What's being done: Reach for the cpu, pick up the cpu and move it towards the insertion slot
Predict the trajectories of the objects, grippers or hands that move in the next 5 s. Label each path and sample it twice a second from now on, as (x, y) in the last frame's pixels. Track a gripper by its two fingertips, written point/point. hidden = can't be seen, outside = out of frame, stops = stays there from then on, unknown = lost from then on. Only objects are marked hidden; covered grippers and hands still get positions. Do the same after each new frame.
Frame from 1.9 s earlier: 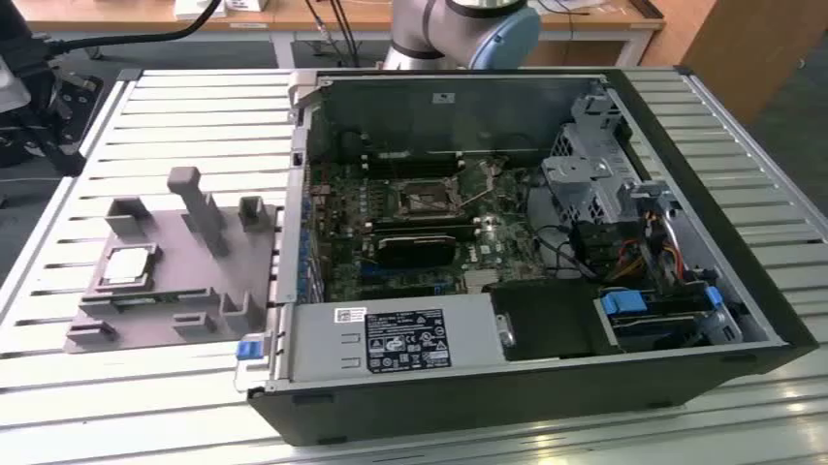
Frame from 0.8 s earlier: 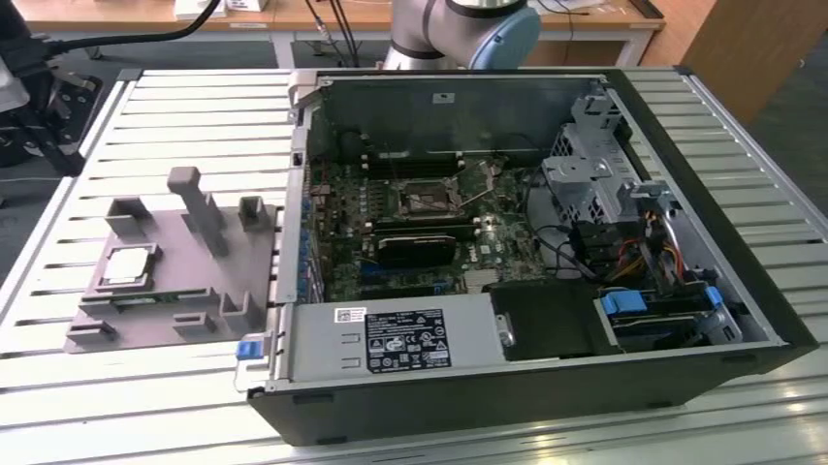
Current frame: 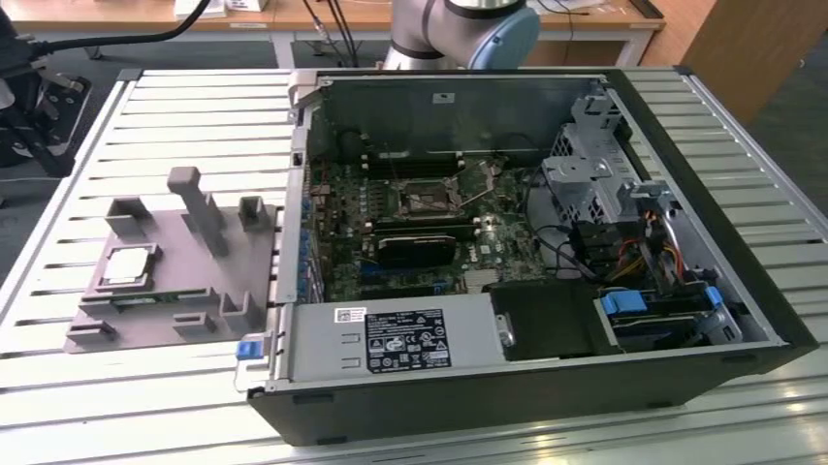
black robot gripper: (0, 180)/(63, 176) (0, 183)/(69, 179) (4, 187)/(77, 183) (13, 191)/(88, 187) (22, 196)/(99, 192) (31, 200)/(110, 196) (34, 206)/(112, 202) (38, 213)/(115, 209) (41, 219)/(117, 215) (44, 225)/(119, 221) (48, 230)/(122, 226)

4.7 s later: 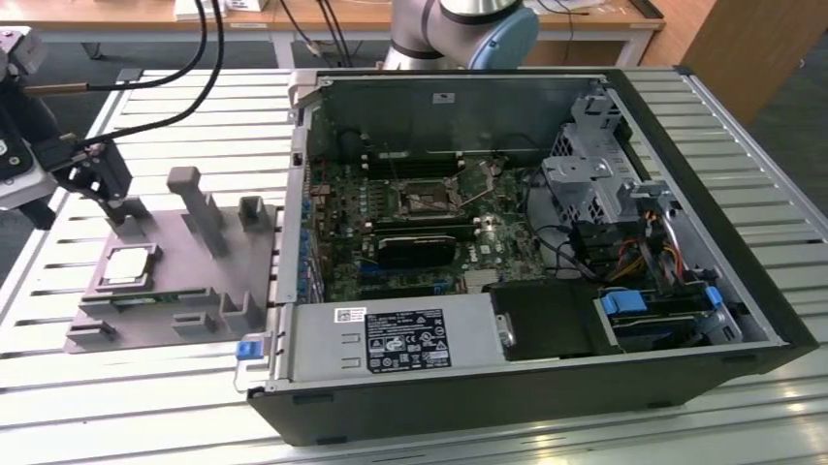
black robot gripper: (45, 227)/(120, 223) (50, 232)/(124, 228) (54, 237)/(127, 233) (58, 242)/(130, 238) (63, 247)/(133, 242) (67, 252)/(136, 247) (71, 256)/(140, 251) (75, 261)/(143, 256) (79, 264)/(146, 259) stops

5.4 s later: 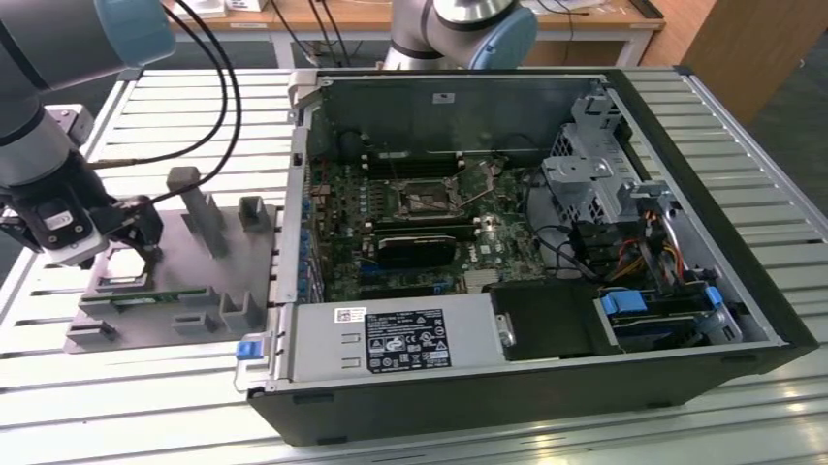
black robot gripper: (87, 269)/(151, 264) (90, 270)/(151, 265) (94, 272)/(151, 267) (96, 273)/(151, 268) (97, 273)/(152, 269) stops

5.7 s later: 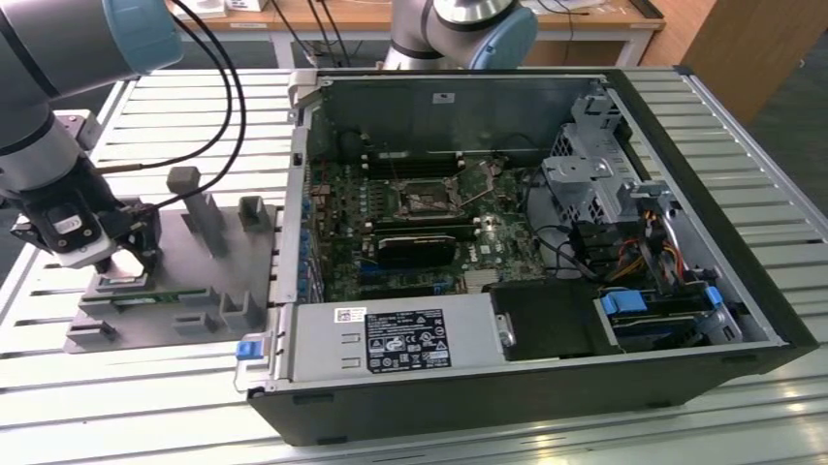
silver square CPU: (126, 264) (122, 260) (119, 257) (118, 254) (115, 252) (113, 249) (110, 247) (108, 244) (105, 242) (103, 239) (100, 236)
black robot gripper: (103, 271)/(147, 267) (100, 267)/(145, 264) (97, 265)/(143, 261) (96, 262)/(141, 258) (93, 260)/(139, 256) (91, 257)/(137, 253) (88, 255)/(135, 251) (86, 252)/(133, 248) (83, 249)/(131, 246) (81, 247)/(129, 243) (78, 243)/(127, 240)

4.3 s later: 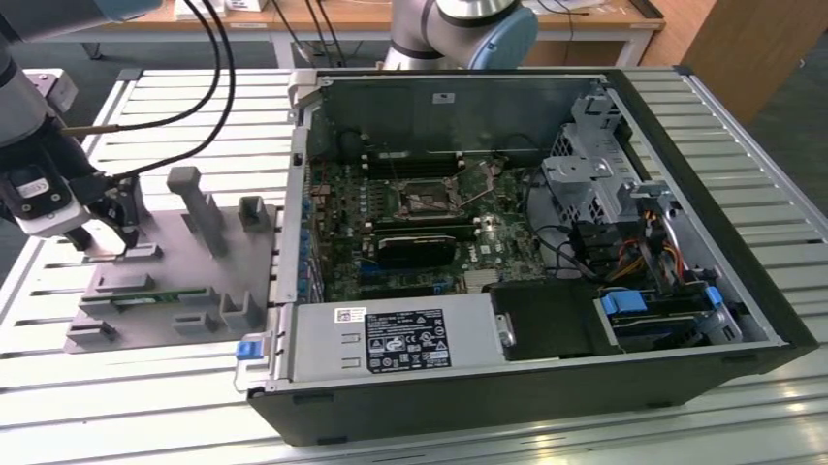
silver square CPU: (103, 240) (101, 237) (98, 234) (95, 231) (92, 227) (89, 224) (87, 221) (84, 218) (81, 214) (79, 211) (76, 207)
black robot gripper: (81, 248)/(129, 244) (79, 245)/(128, 241) (76, 242)/(126, 238) (73, 238)/(123, 234) (70, 235)/(121, 231) (67, 232)/(119, 228) (63, 229)/(116, 225) (61, 225)/(114, 222) (58, 222)/(111, 218) (55, 218)/(109, 215) (52, 215)/(107, 211)

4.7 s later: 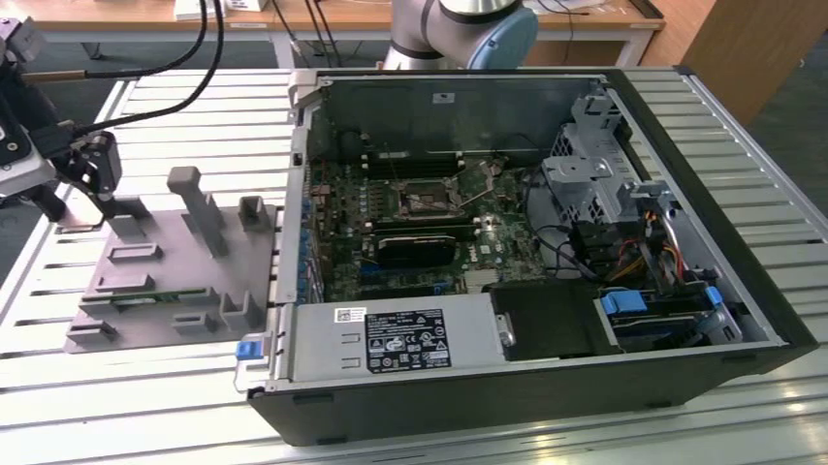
silver square CPU: (78, 209) (74, 205) (70, 200) (63, 193) (57, 186) (49, 178) (41, 168) (33, 159) (25, 150) (18, 140) (11, 130)
black robot gripper: (54, 217)/(109, 213) (50, 213)/(105, 209) (45, 208)/(101, 204) (38, 200)/(95, 196) (31, 193)/(89, 189) (24, 184)/(82, 180) (17, 174)/(75, 170) (10, 164)/(67, 160) (3, 154)/(60, 150) (0, 144)/(53, 140) (0, 134)/(48, 130)

